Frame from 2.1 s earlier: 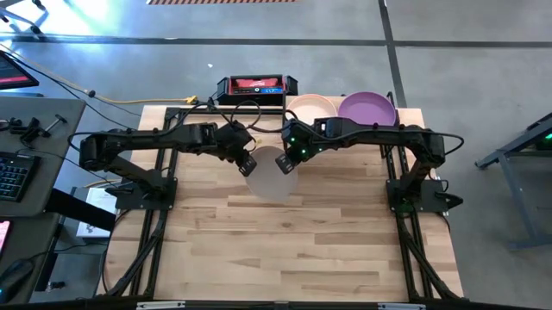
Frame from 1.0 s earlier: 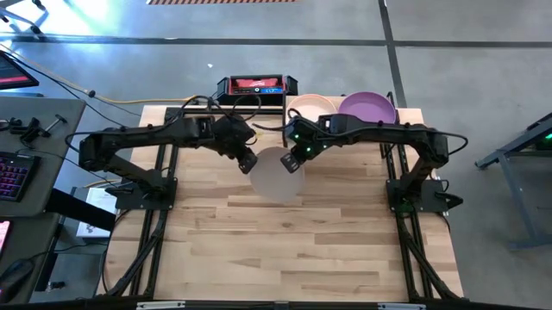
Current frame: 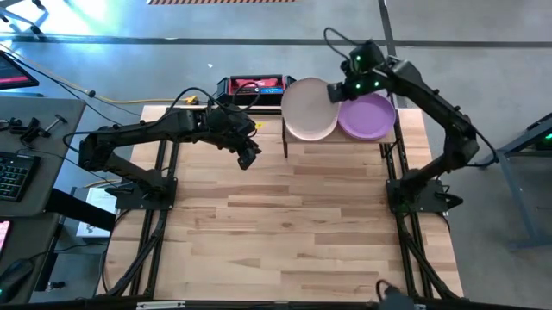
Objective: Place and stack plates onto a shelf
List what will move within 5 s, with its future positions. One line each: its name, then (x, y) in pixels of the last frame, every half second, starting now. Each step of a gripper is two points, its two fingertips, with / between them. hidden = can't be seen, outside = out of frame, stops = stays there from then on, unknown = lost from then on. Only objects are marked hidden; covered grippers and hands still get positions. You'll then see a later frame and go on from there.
robot's left gripper: (258, 147)/(260, 151) (258, 146)/(260, 151) (258, 147)/(260, 151) (257, 147)/(259, 151) (256, 148)/(258, 152) (256, 148)/(258, 152) (256, 146)/(258, 151) (256, 145)/(258, 150) (256, 146)/(258, 150) (249, 149)/(251, 153) (241, 152)/(243, 157)
robot's right gripper: (330, 97)/(330, 96) (333, 102)/(333, 102) (331, 103)/(331, 103) (330, 104)/(330, 104) (328, 105)/(332, 104) (333, 105)/(337, 105) (332, 111)/(336, 110) (330, 114)/(334, 113) (332, 114)/(336, 113) stops

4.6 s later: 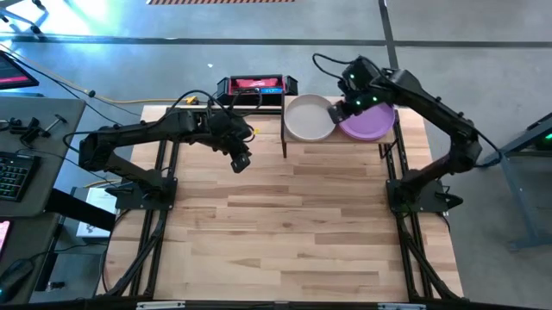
robot's left gripper: (248, 149)/(250, 154) (238, 150)/(241, 155) (227, 120)/(229, 125) (224, 101)/(227, 106) (224, 100)/(228, 104) (224, 100)/(228, 104) (230, 110)/(232, 114) (243, 141)/(244, 147) (230, 166)/(229, 171) (216, 183)/(213, 189) (215, 182)/(213, 188)
robot's right gripper: (335, 114)/(339, 112) (336, 119)/(339, 115) (339, 142)/(339, 138) (347, 156)/(347, 152) (348, 174)/(347, 170) (342, 178)/(343, 173) stops

